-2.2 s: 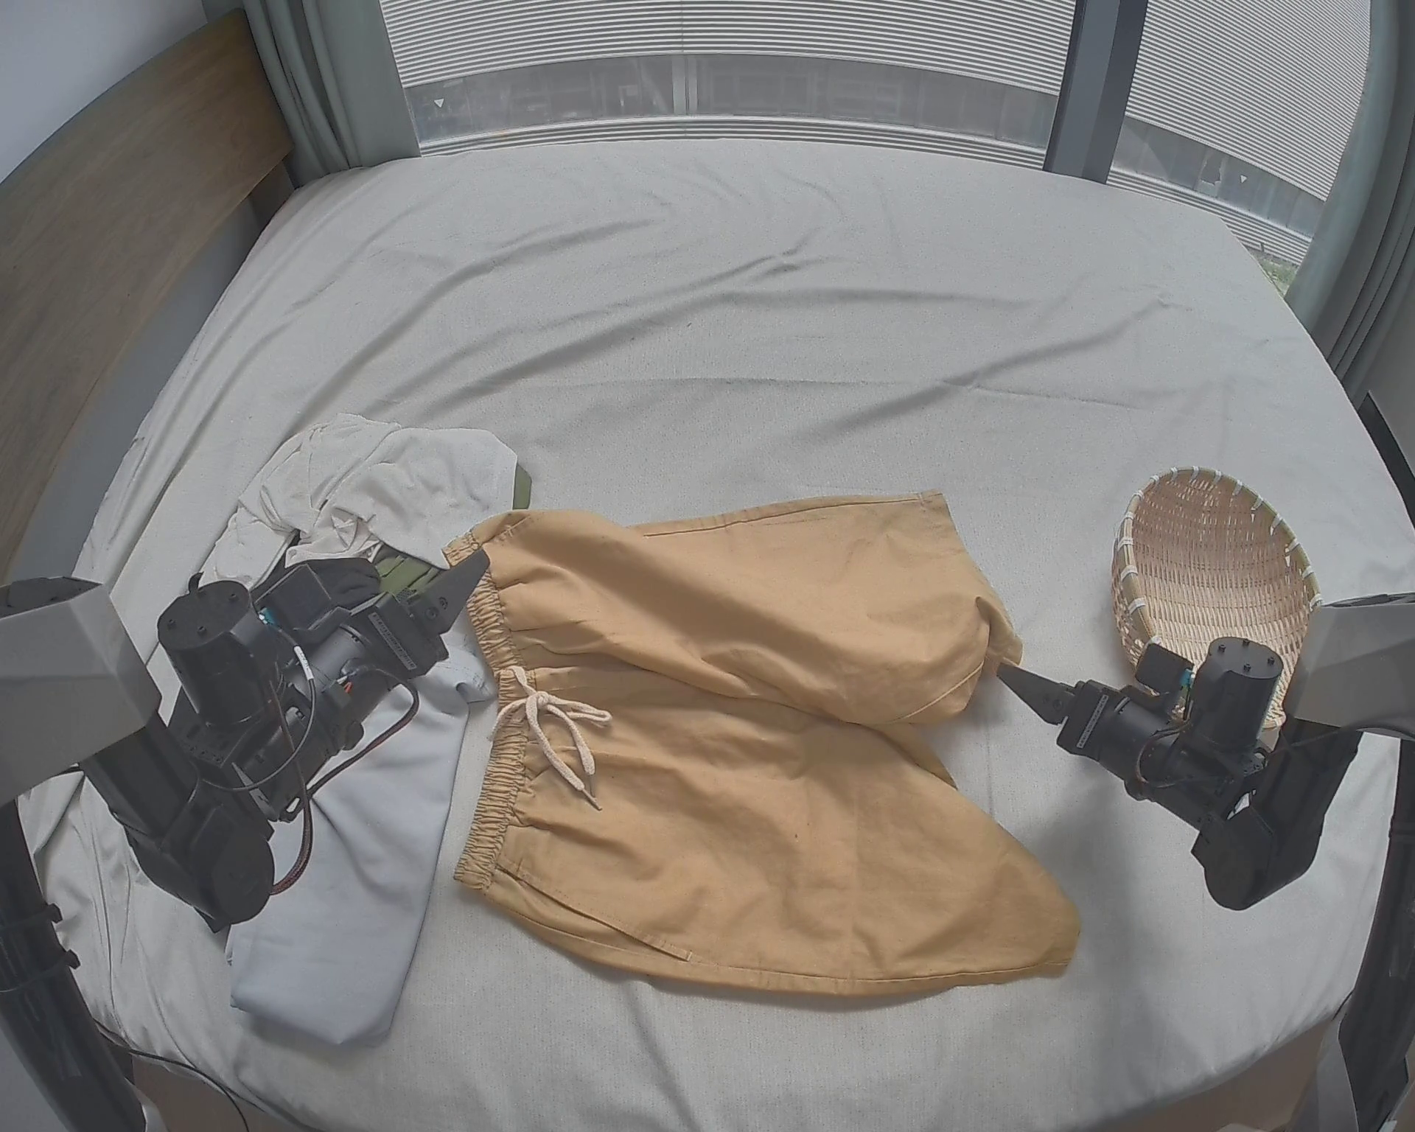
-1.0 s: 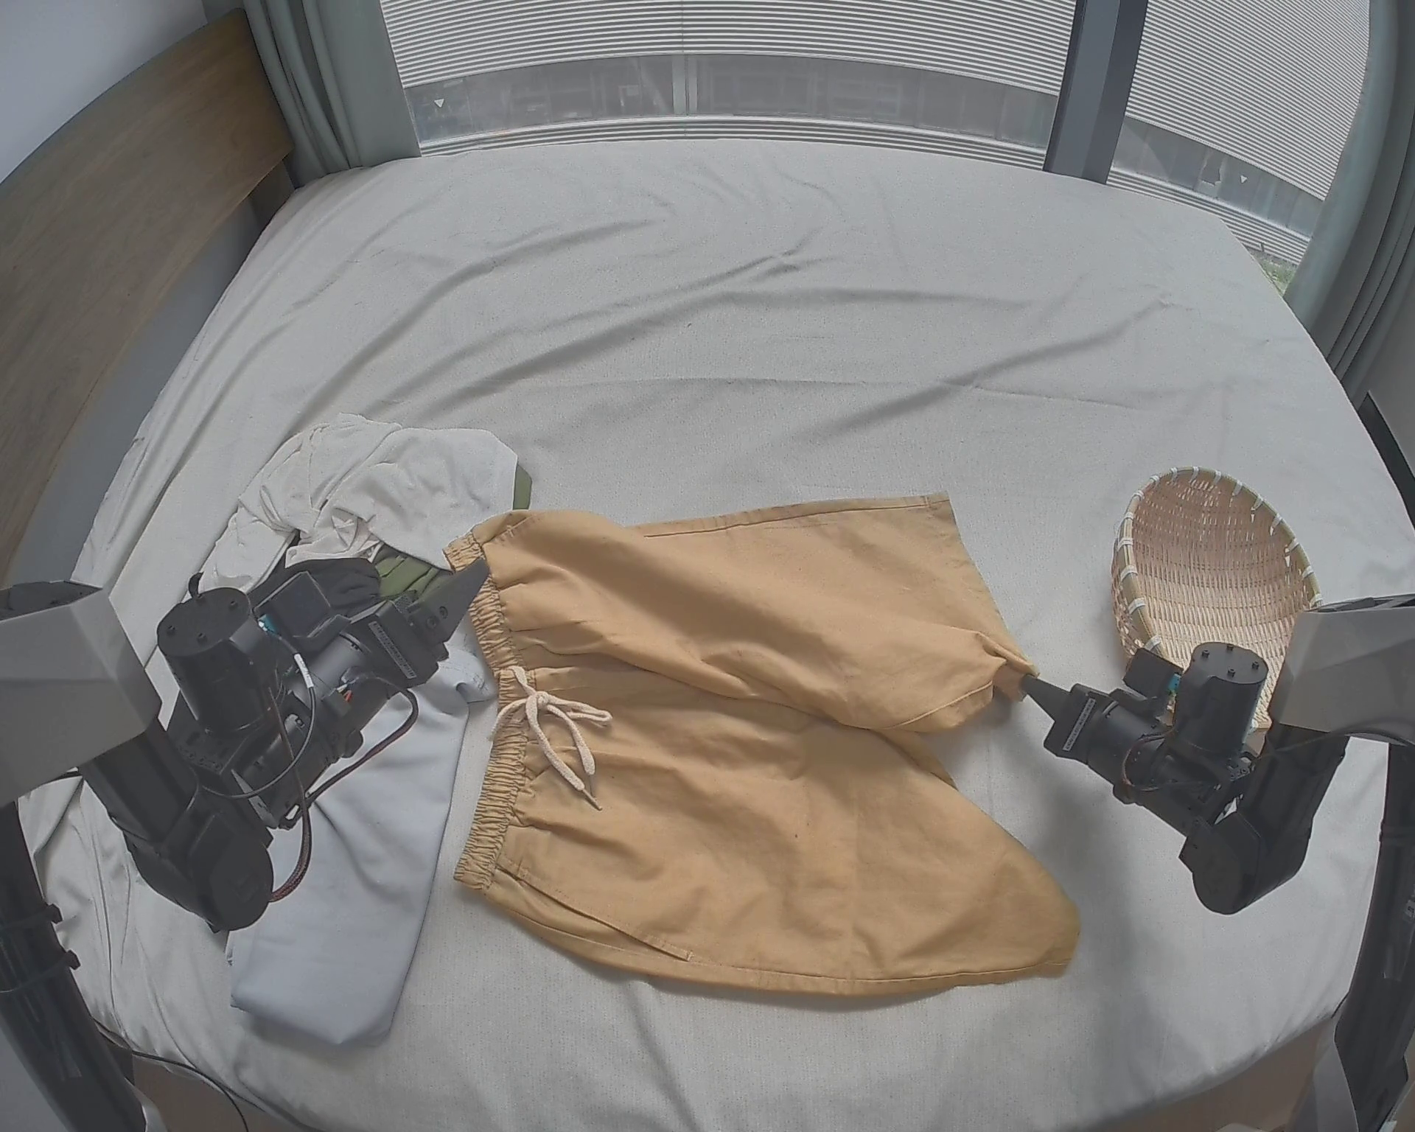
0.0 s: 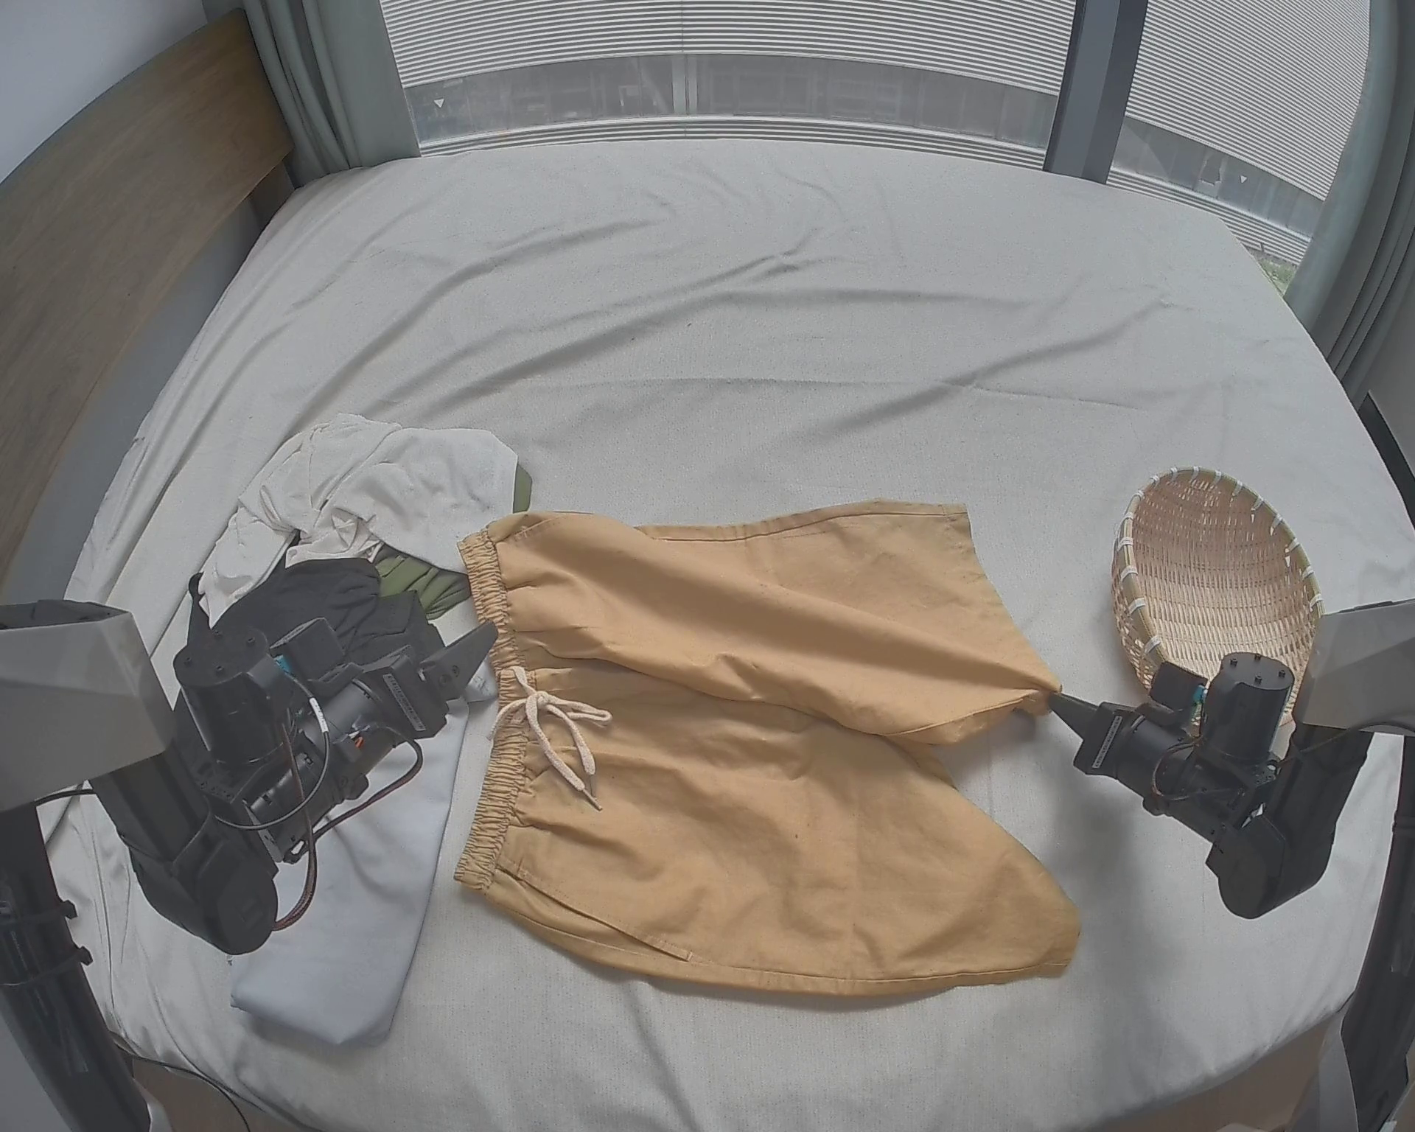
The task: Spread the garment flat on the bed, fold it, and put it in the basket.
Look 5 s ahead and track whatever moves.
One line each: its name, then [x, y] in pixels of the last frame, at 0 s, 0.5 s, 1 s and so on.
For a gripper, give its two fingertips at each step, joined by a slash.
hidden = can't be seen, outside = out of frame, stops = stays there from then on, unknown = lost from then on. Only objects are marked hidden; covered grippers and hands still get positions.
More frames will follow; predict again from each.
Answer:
robot's left gripper: [411, 652]/[490, 630] [416, 702]/[495, 683] [416, 812]/[495, 801] [430, 868]/[506, 853] [450, 875]/[527, 860] [486, 867]/[491, 866] [436, 878]/[441, 877] [416, 898]/[422, 897] [382, 841]/[453, 826] [394, 814]/[466, 802] [416, 831]/[491, 824]
robot's right gripper: [1057, 690]/[1069, 692] [1040, 706]/[1106, 716] [1035, 758]/[1103, 763] [1035, 777]/[1103, 778] [1036, 774]/[1104, 776] [1037, 772]/[1105, 774] [1037, 777]/[1105, 778] [1029, 787]/[1098, 787] [1003, 827]/[1069, 838] [970, 911]/[1039, 919] [942, 883]/[1005, 903]

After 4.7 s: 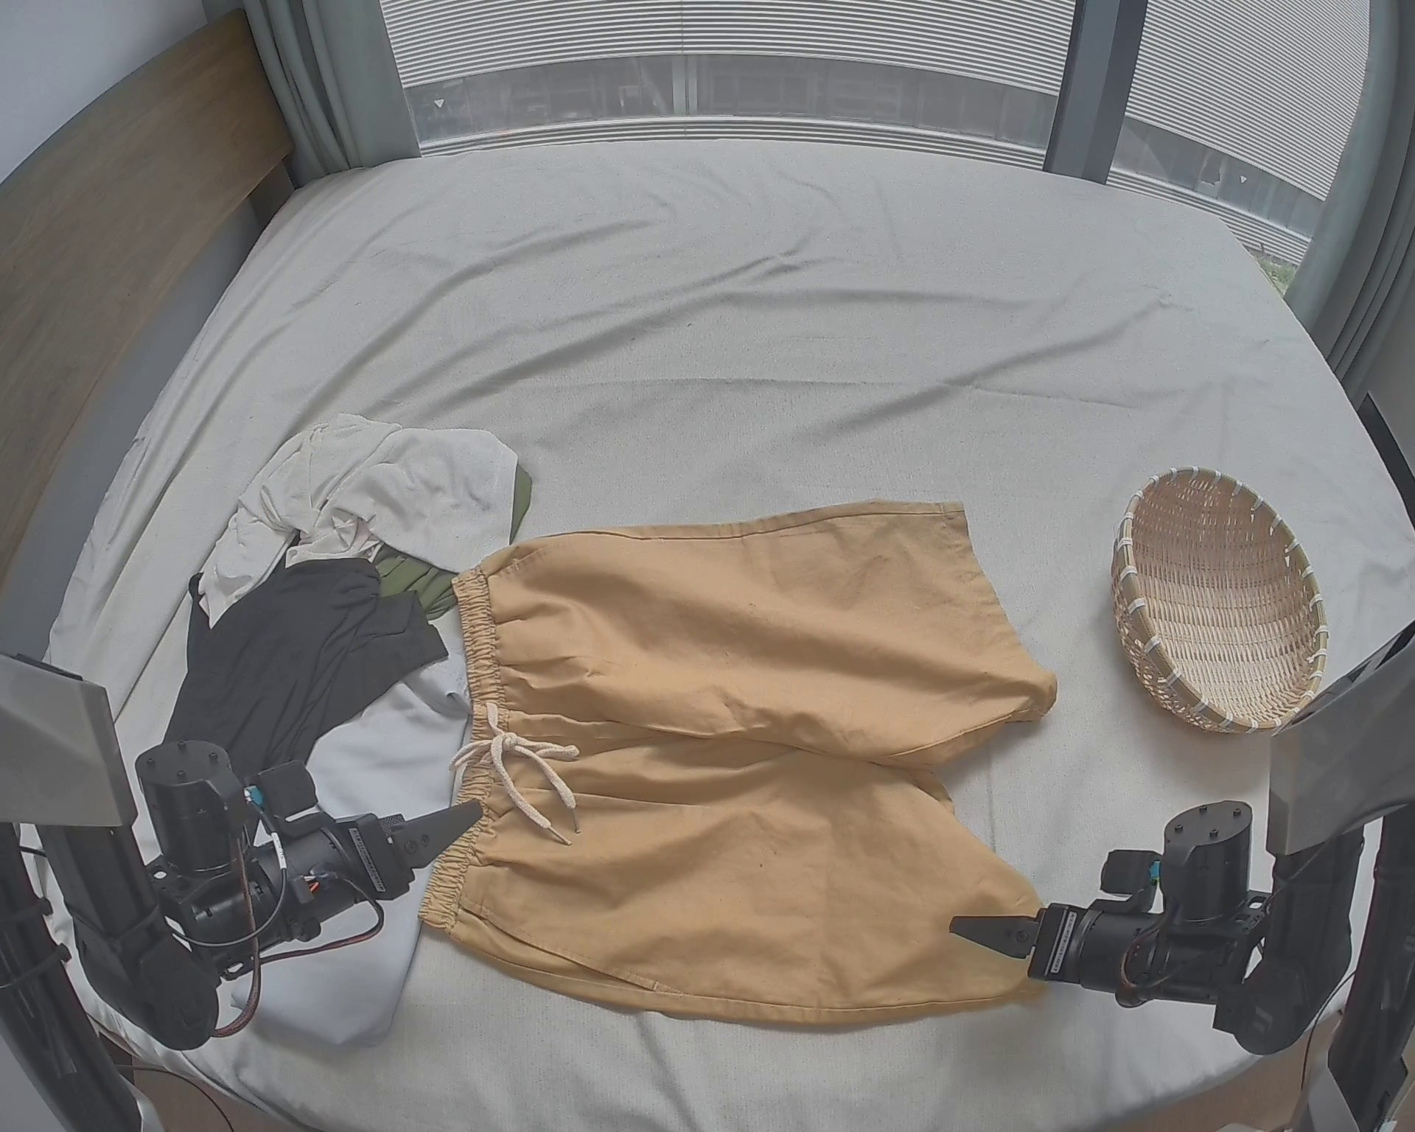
robot's left gripper: [404, 819]/[478, 810] [420, 842]/[496, 835] [428, 854]/[504, 848] [431, 860]/[508, 854] [431, 860]/[509, 854] [434, 864]/[512, 860] [435, 866]/[514, 862] [433, 868]/[512, 863] [435, 869]/[514, 865] stops
robot's right gripper: [954, 918]/[1022, 932] [937, 842]/[996, 867] [954, 775]/[1005, 811] [993, 844]/[1057, 861] [959, 932]/[1031, 939] [946, 876]/[1009, 892] [945, 798]/[990, 837] [949, 756]/[986, 810] [944, 793]/[983, 853] [929, 790]/[963, 856] [983, 724]/[1016, 790]

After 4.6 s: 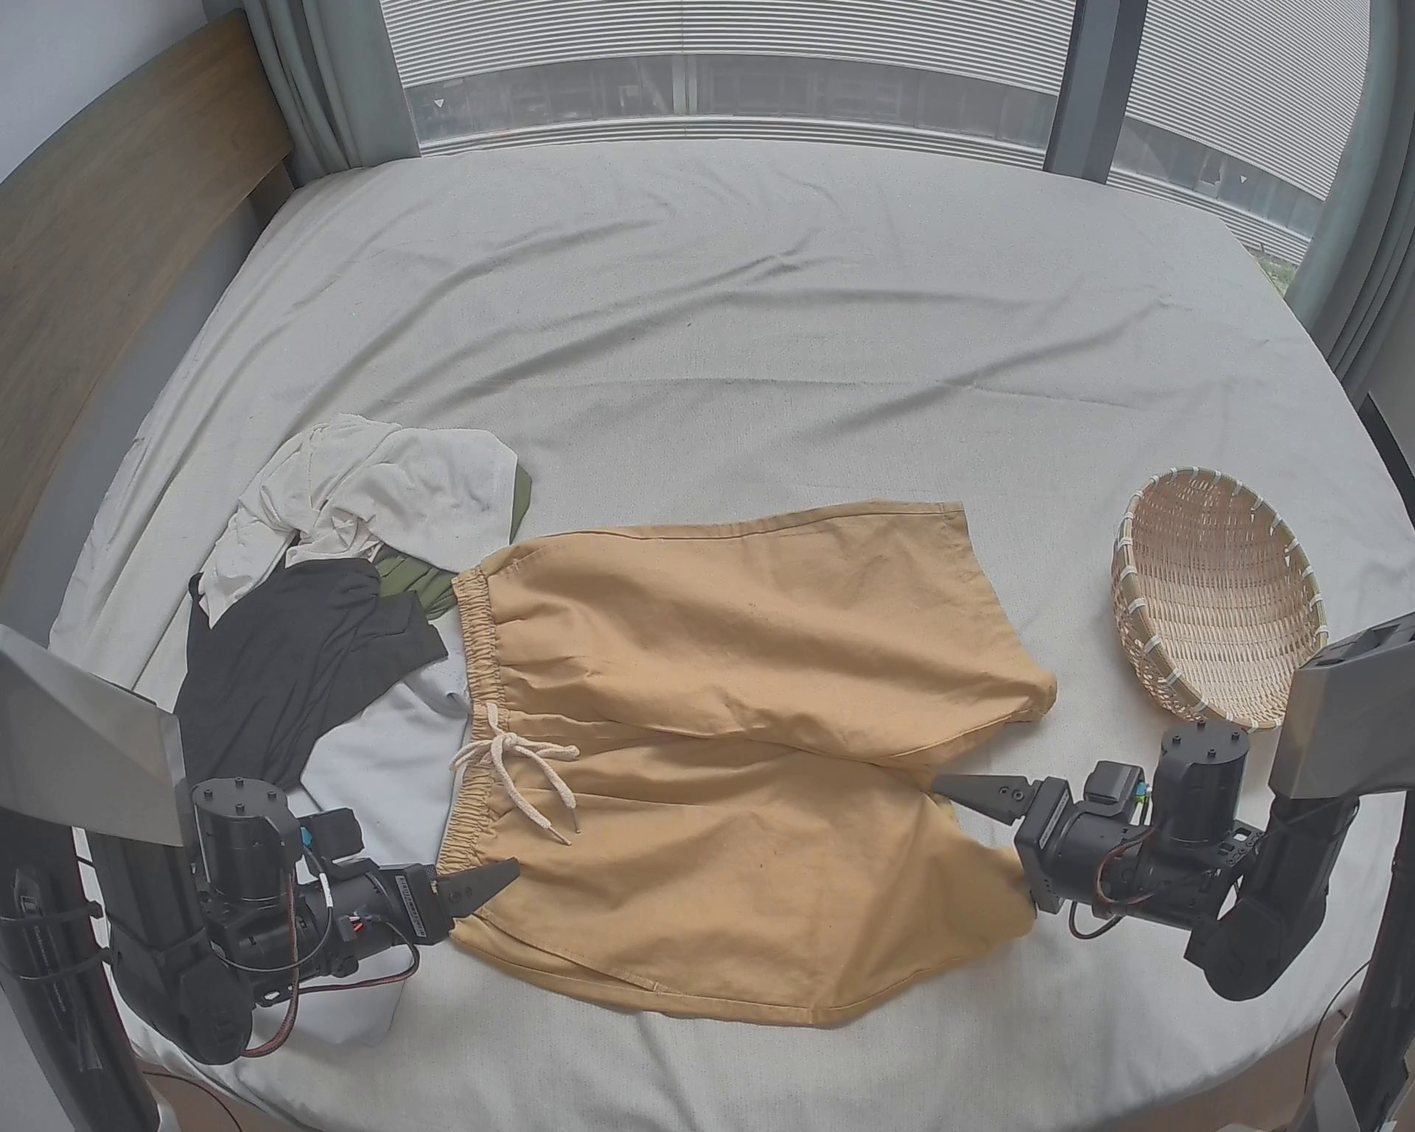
robot's right gripper: [939, 774]/[972, 840] [990, 717]/[1022, 784] [980, 818]/[1033, 869] [916, 814]/[968, 877] [920, 766]/[969, 834] [961, 685]/[1003, 769] [972, 830]/[1041, 867] [888, 896]/[966, 928] [860, 871]/[938, 905] [841, 902]/[916, 938] [943, 847]/[994, 895]

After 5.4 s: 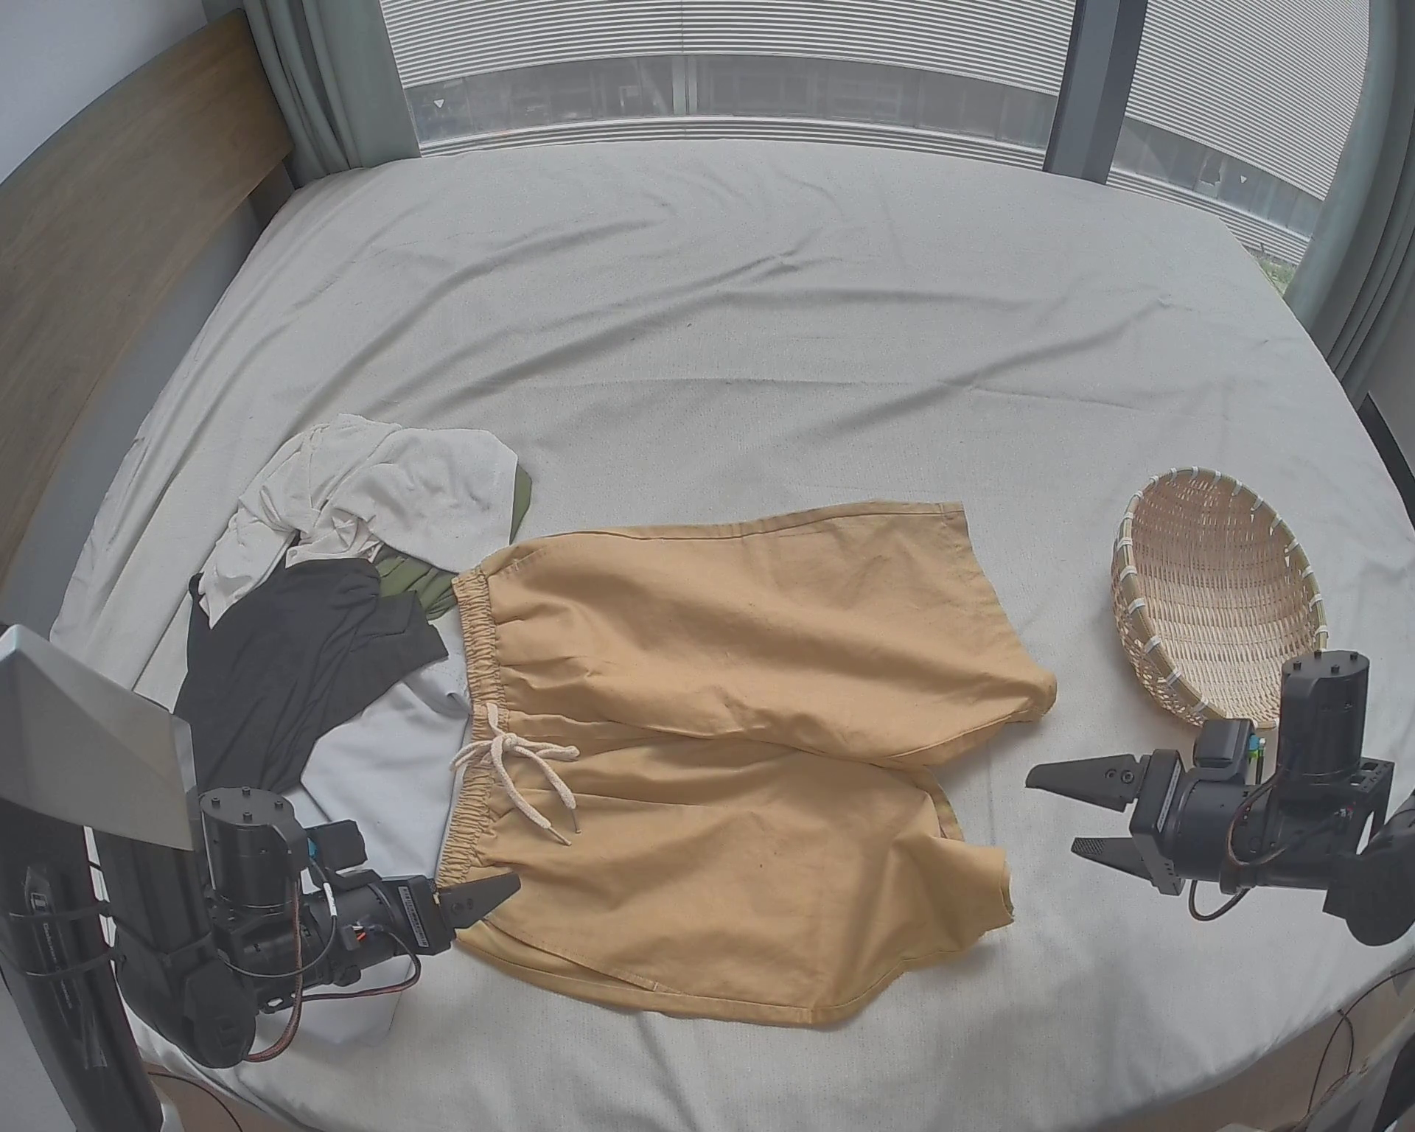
robot's left gripper: [434, 886]/[514, 881] [433, 886]/[512, 882] [431, 886]/[511, 882] [431, 888]/[510, 884] [430, 889]/[510, 884] [431, 889]/[510, 884] [434, 892]/[514, 888] [432, 890]/[512, 886] [430, 880]/[510, 876] [427, 864]/[507, 861] [423, 856]/[503, 851]
robot's right gripper: [1033, 776]/[1079, 838] [998, 842]/[1050, 908] [942, 860]/[1003, 920] [949, 871]/[974, 896] [986, 861]/[989, 864] [1048, 759]/[1051, 763] [1061, 718]/[1063, 721] [1032, 741]/[1086, 799] [1002, 869]/[1069, 907] [950, 893]/[1021, 922] [941, 922]/[1008, 958]

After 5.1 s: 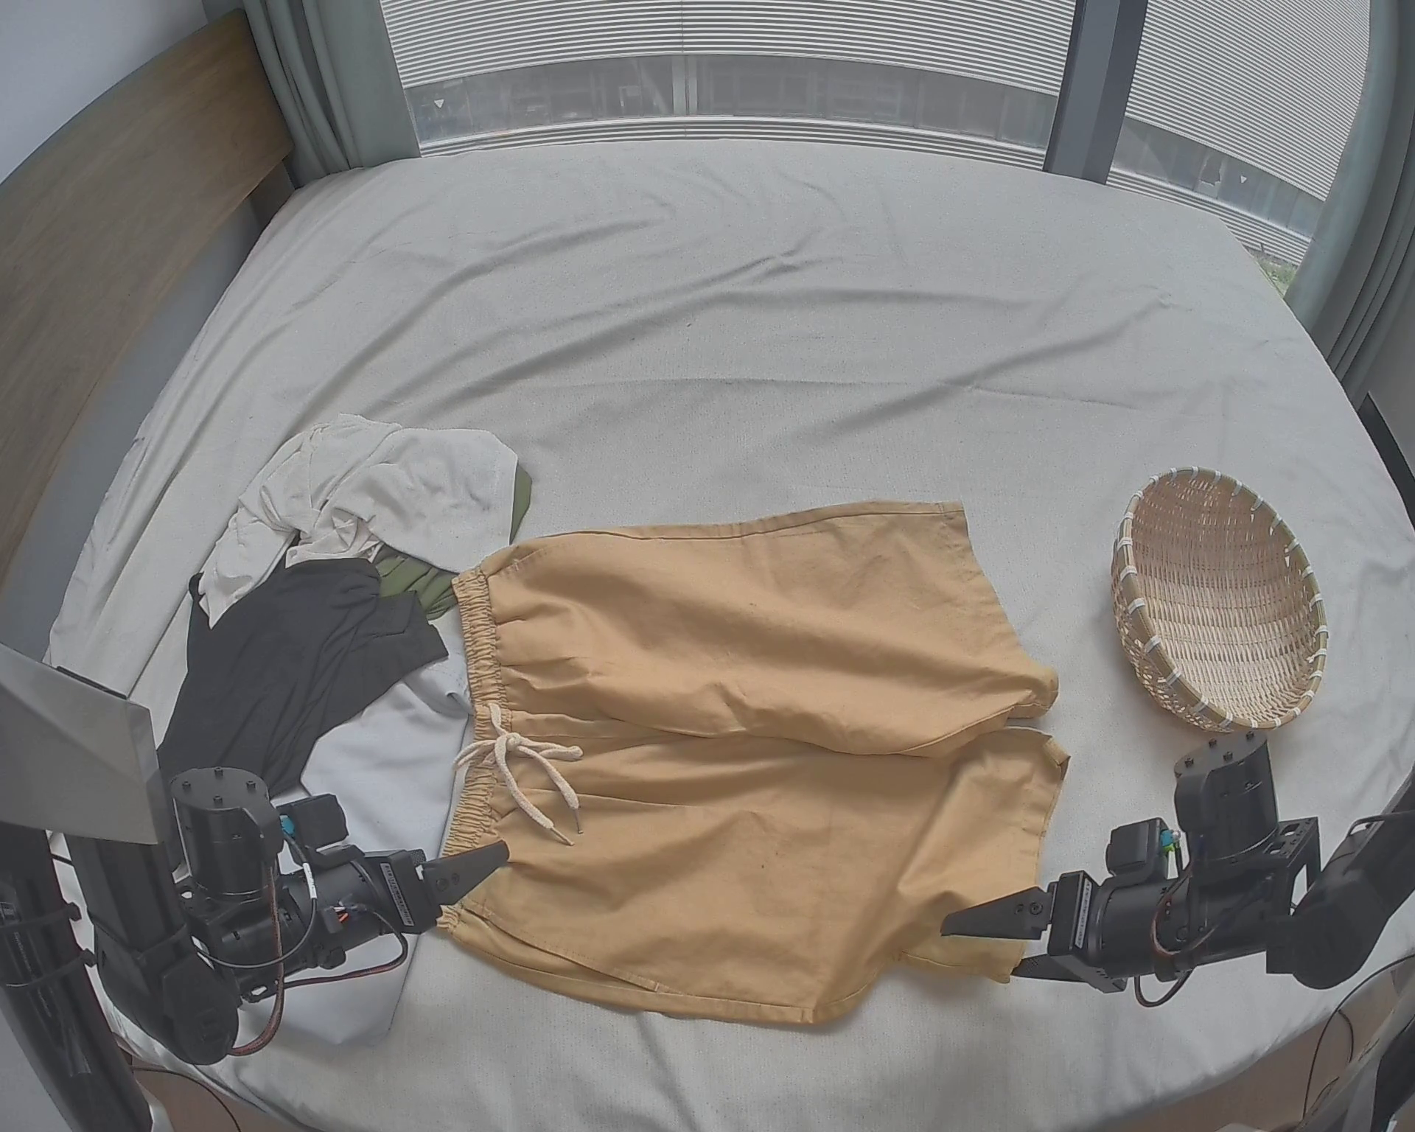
robot's left gripper: [423, 855]/[503, 851] [421, 864]/[501, 858] [413, 875]/[493, 868] [413, 876]/[493, 869] [413, 871]/[493, 863] [412, 870]/[492, 862] [412, 872]/[491, 864] [400, 895]/[476, 884] [422, 921]/[496, 908] [453, 910]/[461, 909] [448, 874]/[453, 872]
robot's right gripper: [949, 918]/[1013, 958] [1028, 910]/[1089, 936] [1018, 917]/[1087, 915] [983, 945]/[1055, 922] [949, 974]/[1025, 941] [974, 965]/[978, 963] [977, 968]/[982, 966] [980, 961]/[985, 960] [981, 961]/[985, 959] [983, 960]/[988, 959] [995, 968]/[1000, 967]

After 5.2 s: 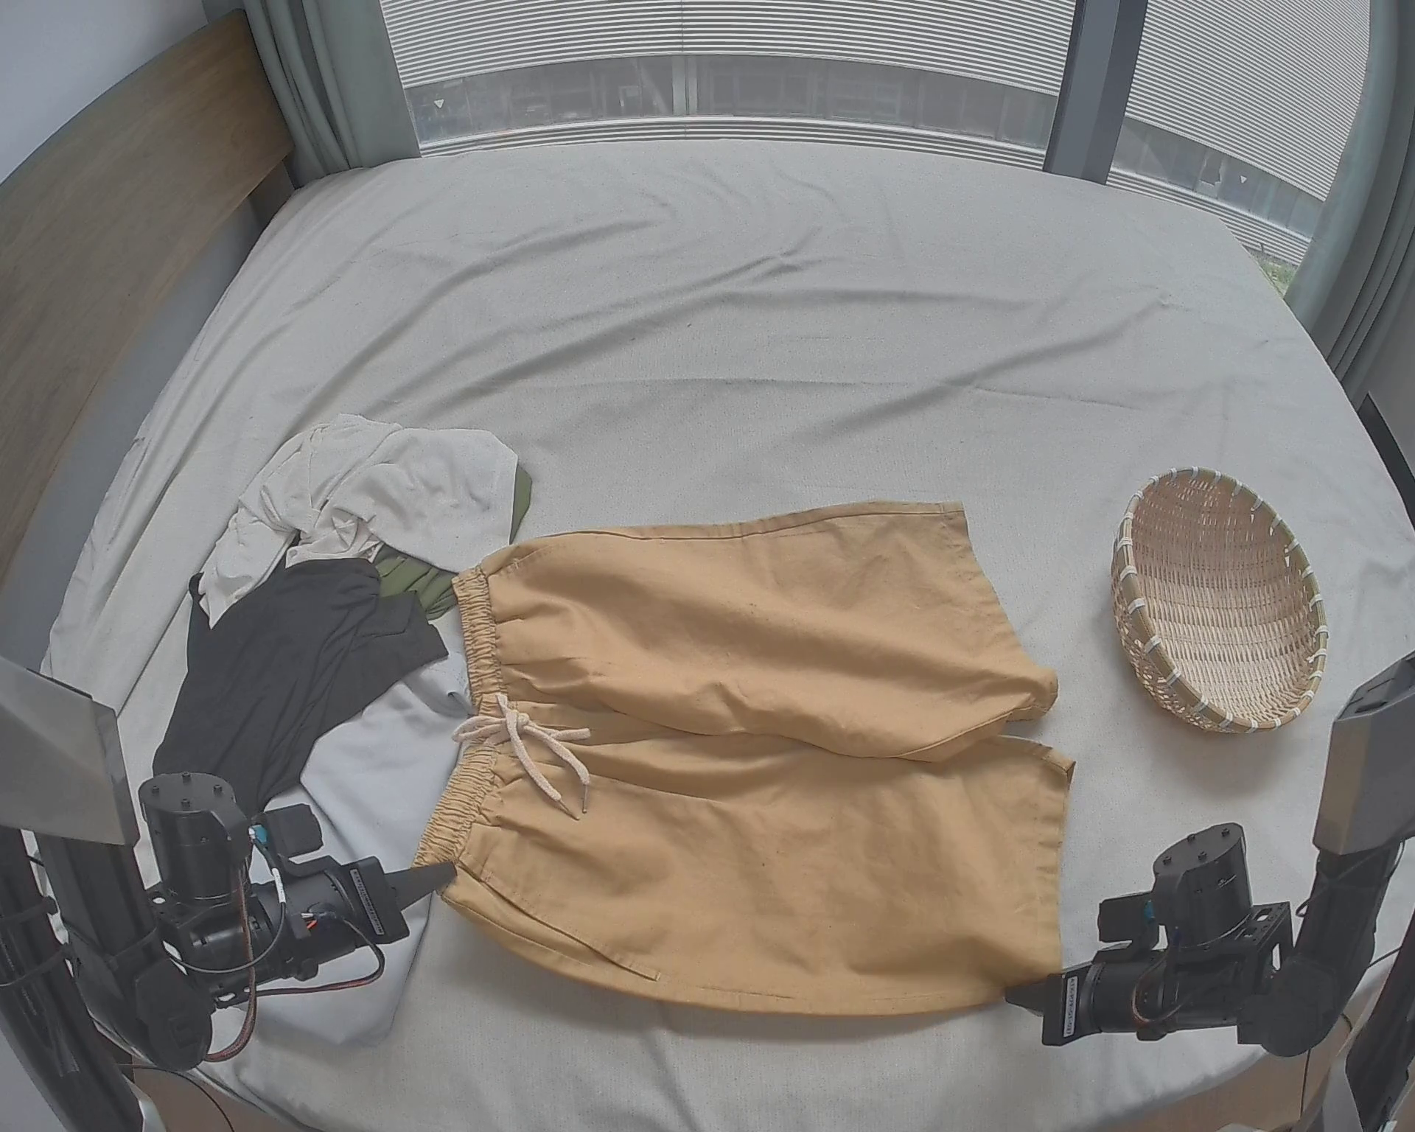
tan drawstring shorts: [756, 765] [761, 781] [765, 807] [763, 821] [757, 822] [745, 780] [748, 751] [760, 709] [769, 697] [774, 691] [772, 686]
robot's left gripper: [444, 872]/[450, 871] [450, 932]/[456, 932] [448, 982]/[454, 982] [442, 1028]/[447, 1030] [427, 959]/[432, 960] [429, 836]/[433, 837] [431, 805]/[436, 804] [424, 783]/[429, 782] [413, 751]/[417, 749] [407, 718]/[411, 715] [417, 701]/[421, 698]
robot's right gripper: [1014, 993]/[1018, 992] [1027, 1012]/[1032, 1010] [1036, 1050]/[1040, 1048] [1044, 1093]/[1049, 1090] [1020, 975]/[1024, 974] [1015, 838]/[1019, 839] [1027, 805]/[1030, 807] [1066, 683]/[1067, 688] [1041, 624]/[1043, 629] [1042, 588]/[1044, 593] [1011, 557]/[1013, 563]

